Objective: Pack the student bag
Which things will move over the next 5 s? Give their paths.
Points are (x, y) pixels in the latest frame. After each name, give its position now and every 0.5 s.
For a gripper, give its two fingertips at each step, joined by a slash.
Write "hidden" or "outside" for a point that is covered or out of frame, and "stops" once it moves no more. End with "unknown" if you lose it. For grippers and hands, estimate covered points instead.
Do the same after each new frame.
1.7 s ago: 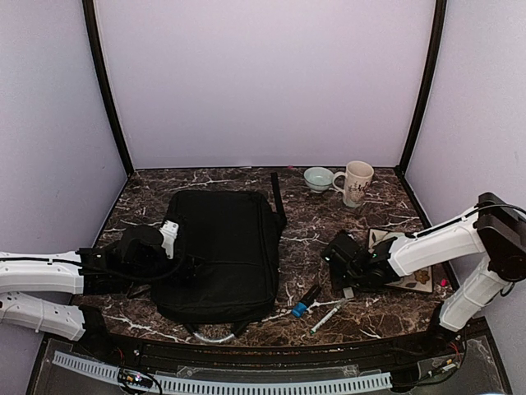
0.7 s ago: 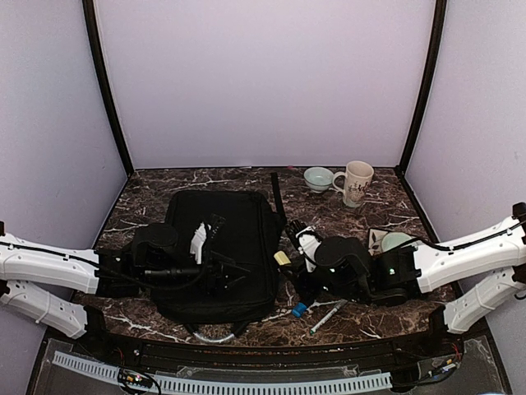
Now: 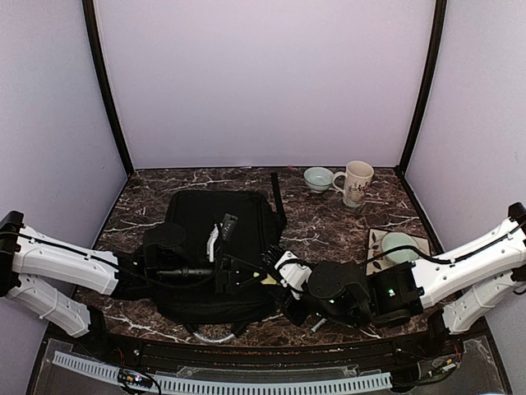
black backpack: (219, 256) (219, 256) (219, 256) (219, 256) (219, 256) (219, 256) (219, 256) (219, 256) (219, 254) (216, 249) (216, 245)
pale yellow highlighter: (275, 284) (271, 274) (267, 264) (263, 255) (260, 252) (263, 254) (262, 257) (277, 247) (284, 245) stops
left gripper: (265, 271)/(261, 279) (258, 261)/(255, 269) (252, 252)/(249, 258) (245, 244)/(243, 249) (240, 241)/(238, 246) (242, 243)/(240, 248) (243, 244)/(241, 250) (249, 259)/(244, 267) (241, 270)/(238, 279) (227, 262)/(223, 269) (243, 255)/(237, 265)
right gripper: (275, 290)/(282, 284) (278, 287)/(286, 276) (281, 283)/(290, 268) (284, 280)/(293, 263) (287, 279)/(291, 265) (284, 277)/(293, 264) (283, 276)/(288, 268) (292, 265)/(297, 260) (297, 263)/(302, 257) stops

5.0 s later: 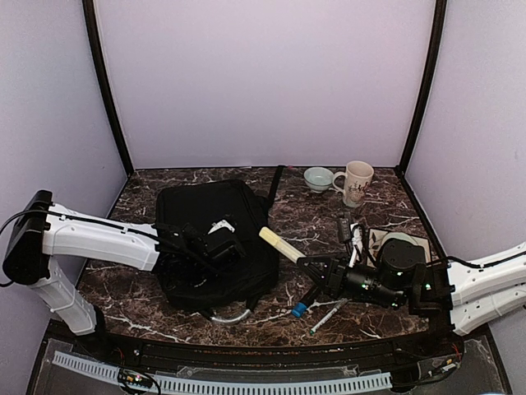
black backpack: (216, 245) (215, 243) (215, 242) (216, 235) (221, 242) (226, 249) (232, 256) (232, 260) (232, 264) stops
pale yellow highlighter: (284, 247) (284, 247) (284, 247) (284, 247) (274, 253) (264, 259) (254, 265) hidden hidden hidden hidden
left gripper: (245, 254)/(238, 265) (247, 251)/(241, 261) (247, 245)/(242, 254) (246, 235)/(242, 241) (242, 243)/(239, 248) (239, 251)/(236, 256) (235, 260)/(233, 264) (235, 261)/(232, 266) (234, 263)/(231, 267) (233, 264)/(231, 268) (235, 267)/(232, 271)
right gripper: (297, 264)/(302, 258) (297, 264)/(302, 258) (297, 264)/(302, 258) (297, 264)/(302, 258) (286, 268)/(290, 263) (274, 273)/(279, 267) (263, 277)/(268, 271) (257, 277)/(261, 271) (251, 276)/(255, 270) (246, 276)/(250, 270) (244, 287)/(253, 274)

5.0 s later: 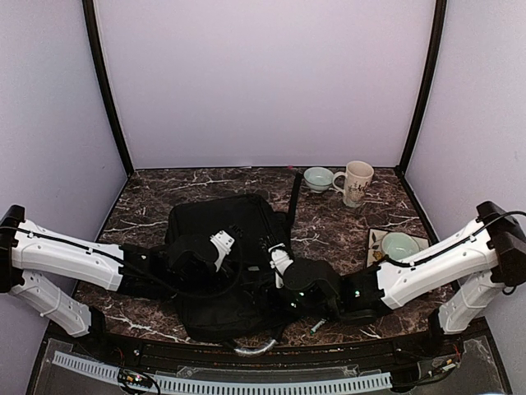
left gripper: (235, 267)/(233, 272) (237, 268)/(234, 272) (230, 266)/(228, 270) (229, 266)/(227, 271) (230, 267)/(228, 271) (230, 267)/(228, 271) (225, 264)/(222, 268) stops
right gripper: (244, 288)/(253, 274) (245, 292)/(255, 279) (243, 277)/(247, 271) (243, 278)/(247, 271) (250, 278)/(254, 270) (269, 277)/(272, 268) (287, 291)/(289, 277) (299, 301)/(296, 282) (300, 305)/(303, 290) (299, 308)/(309, 299) (301, 308)/(311, 303)

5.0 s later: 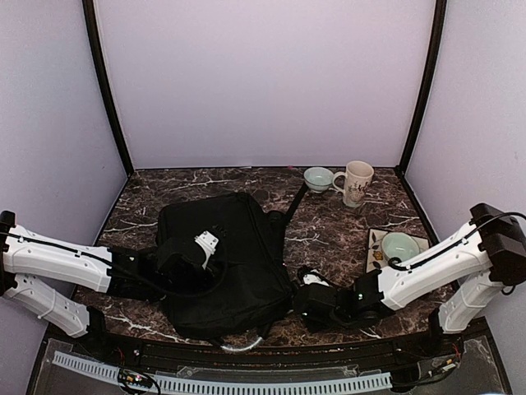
black marker with blue cap: hidden (299, 277) (285, 267) (270, 284) (256, 301) (242, 294) (236, 281) (242, 285) (243, 282) (241, 271) (240, 260)
right gripper: (301, 308)/(311, 303) (301, 292)/(310, 287) (291, 286)/(300, 281) (279, 302)/(287, 295) (267, 317)/(275, 311) (251, 312)/(259, 306) (243, 296)/(250, 289) (249, 299)/(257, 293) (249, 295)/(257, 289) (248, 284)/(256, 276) (250, 274)/(256, 264)

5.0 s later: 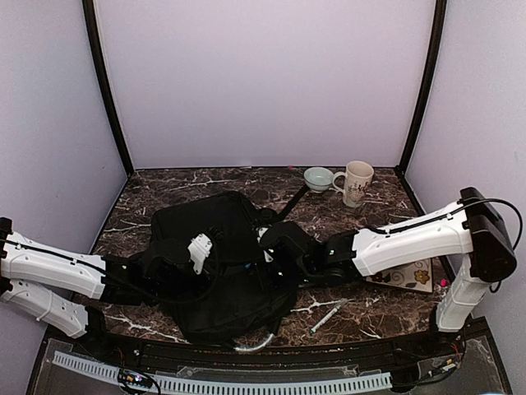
right gripper: (250, 273)/(256, 263) (258, 281)/(265, 267) (257, 283)/(262, 277) (248, 274)/(252, 269) (246, 267)/(250, 262) (255, 273)/(259, 266) (280, 278)/(285, 267) (292, 312)/(300, 299) (310, 317)/(322, 310) (311, 321)/(325, 318) (312, 322)/(325, 319)

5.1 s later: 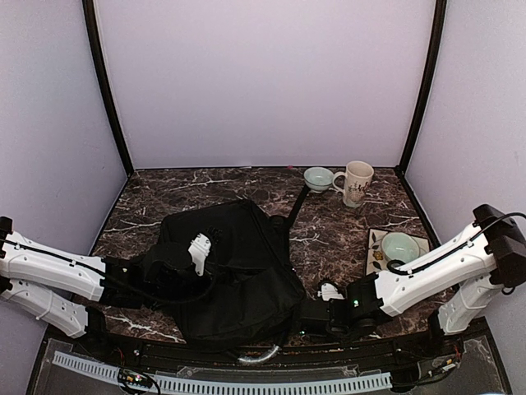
white pen with green tip: hidden hidden hidden hidden hidden (326, 310) (325, 310) (312, 310) (286, 307) (258, 304) (245, 299)
right gripper: (312, 322)/(325, 319) (314, 322)/(327, 320) (315, 322)/(328, 321) (316, 323)/(327, 324) (316, 323)/(324, 324) (323, 321)/(330, 321) (323, 323)/(330, 322) (313, 328)/(320, 325) (291, 330)/(299, 327) (264, 325)/(271, 321) (250, 317)/(257, 313)

